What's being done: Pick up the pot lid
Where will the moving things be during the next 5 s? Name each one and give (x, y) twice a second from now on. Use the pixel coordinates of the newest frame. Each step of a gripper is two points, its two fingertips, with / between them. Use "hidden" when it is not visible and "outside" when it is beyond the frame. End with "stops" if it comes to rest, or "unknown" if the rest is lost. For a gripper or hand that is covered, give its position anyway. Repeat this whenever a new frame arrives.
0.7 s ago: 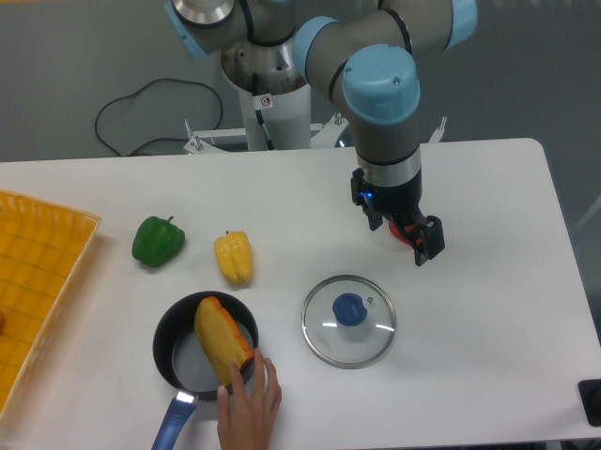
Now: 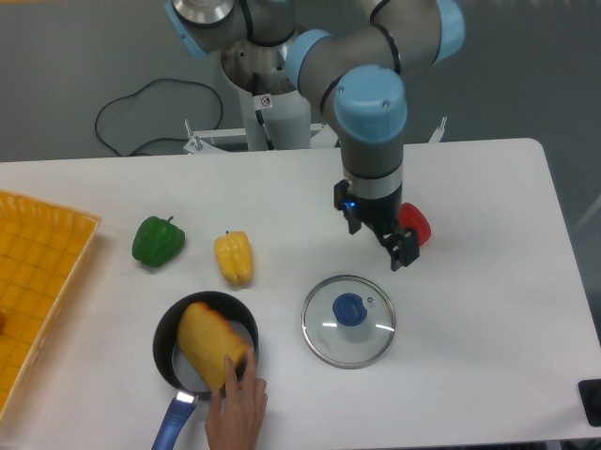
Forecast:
gripper: (395, 266)/(355, 232) (376, 275)/(333, 246) (378, 298)/(329, 281) (378, 316)/(334, 289) (373, 325)/(339, 288) (366, 335)/(336, 296) (360, 341)/(329, 302) (363, 338)/(334, 298) stops

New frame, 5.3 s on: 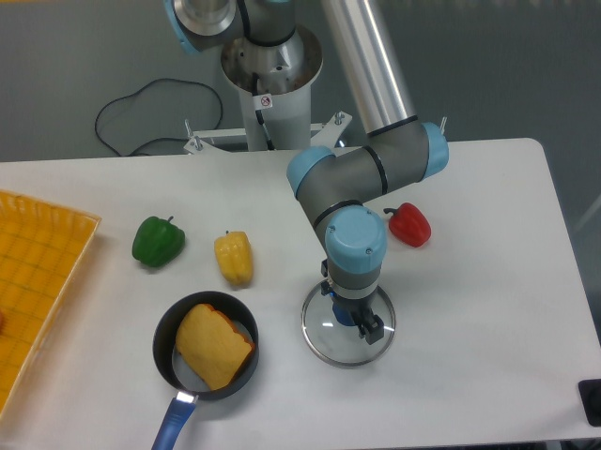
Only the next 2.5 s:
glass pot lid with blue knob: (348, 321) (349, 320) (349, 320) (348, 317) (324, 298) (286, 292)
gripper: (364, 334)/(337, 295) (359, 332)/(337, 298) (355, 326)/(341, 305) (354, 320)/(341, 301) (335, 296)/(320, 277) (292, 291)/(277, 272)

